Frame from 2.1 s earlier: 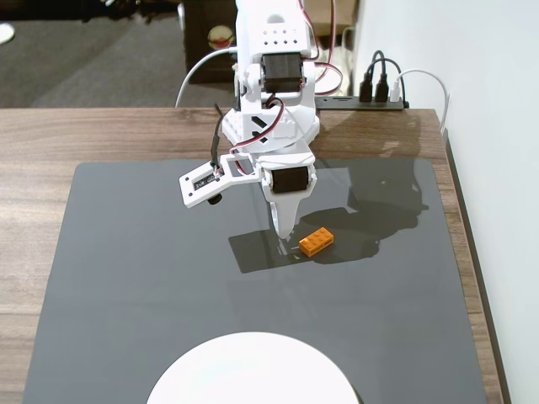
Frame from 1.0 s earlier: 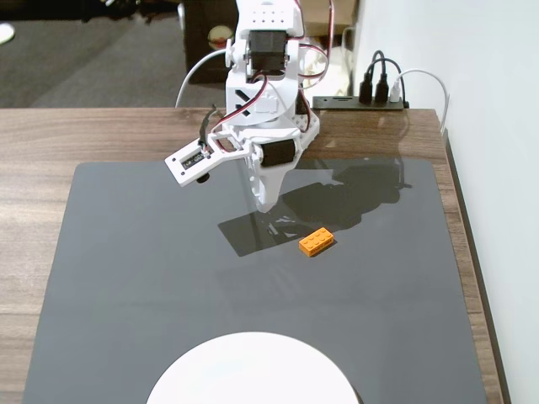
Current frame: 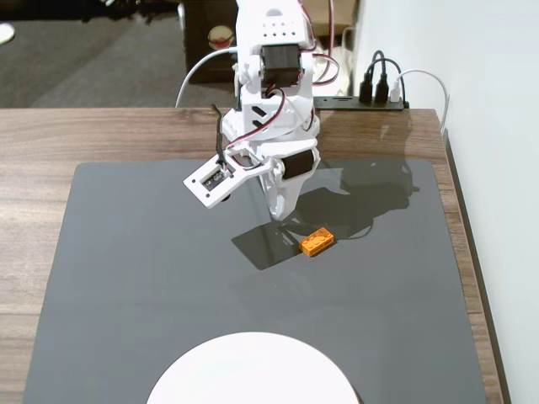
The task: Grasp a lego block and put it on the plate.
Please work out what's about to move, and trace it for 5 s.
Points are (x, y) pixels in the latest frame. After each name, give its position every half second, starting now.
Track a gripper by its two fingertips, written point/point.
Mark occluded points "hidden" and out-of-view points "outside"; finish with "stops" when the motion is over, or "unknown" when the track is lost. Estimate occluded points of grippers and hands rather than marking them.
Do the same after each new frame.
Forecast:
gripper: (279, 219)/(279, 219) (295, 224)/(295, 224) (311, 221)/(311, 221) (312, 214)/(312, 214) (309, 205)/(335, 236) (305, 202)/(340, 237) (296, 209)/(333, 245) (295, 224)/(332, 260) (298, 232)/(332, 264) (300, 235)/(322, 255) (300, 235)/(308, 243)

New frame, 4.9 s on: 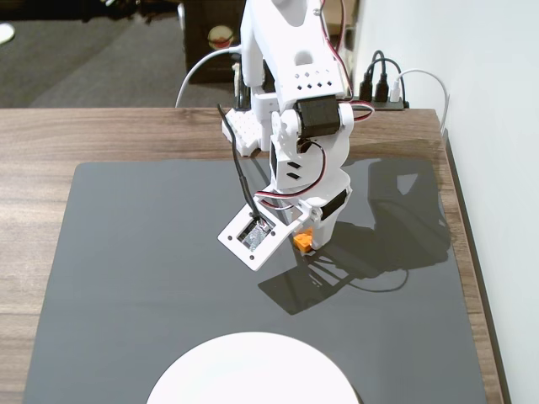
orange lego block: (309, 238) (307, 238) (304, 233) (292, 237) (260, 264) (241, 306) (249, 356) (257, 381) (257, 387) stops
gripper: (300, 235)/(310, 244) (301, 236)/(308, 243) (300, 233)/(308, 238) (287, 239)/(298, 242) (253, 266)/(265, 268) (234, 316)/(246, 317) (243, 366)/(255, 368) (254, 384)/(266, 386) (255, 383)/(294, 389) (255, 358)/(295, 364) (255, 306)/(262, 307)

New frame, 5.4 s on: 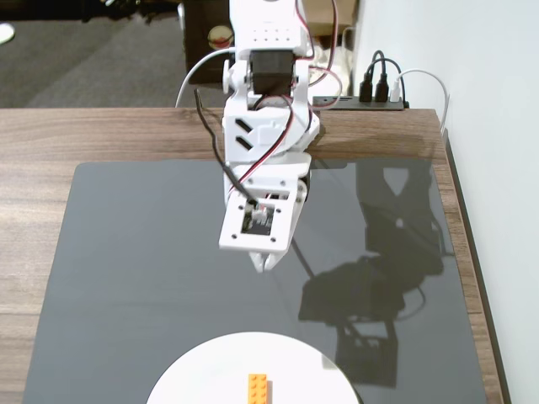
gripper: (265, 269)/(265, 269) (262, 254)/(262, 254) (262, 241)/(263, 241) (256, 236)/(256, 237) (246, 237)/(246, 237) stops

